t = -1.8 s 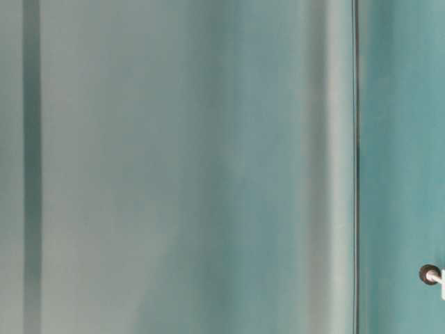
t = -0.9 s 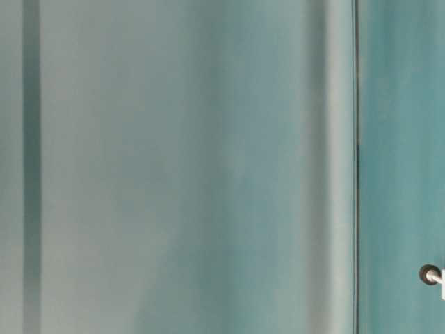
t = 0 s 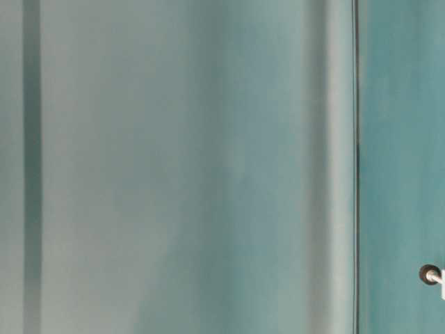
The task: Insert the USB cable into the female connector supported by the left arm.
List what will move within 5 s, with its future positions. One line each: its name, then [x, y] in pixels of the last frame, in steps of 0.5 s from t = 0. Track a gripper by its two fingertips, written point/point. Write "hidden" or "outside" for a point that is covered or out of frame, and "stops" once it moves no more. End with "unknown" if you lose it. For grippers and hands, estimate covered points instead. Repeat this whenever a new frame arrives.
black USB cable: hidden hidden hidden hidden hidden hidden hidden [412, 53] [420, 93] [428, 144] [438, 202]
right gripper: outside outside outside outside outside outside outside [416, 56]/[412, 63] [419, 130]/[414, 137] [431, 173]/[426, 180] [443, 215]/[440, 221]

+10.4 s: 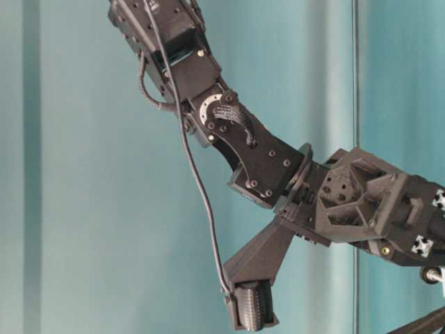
white vise with black knob: [432, 276] [433, 270] [434, 264] [434, 262] [434, 260] stops
right gripper: outside outside outside outside outside outside [408, 130]/[378, 137] [342, 84]/[320, 95] outside outside outside

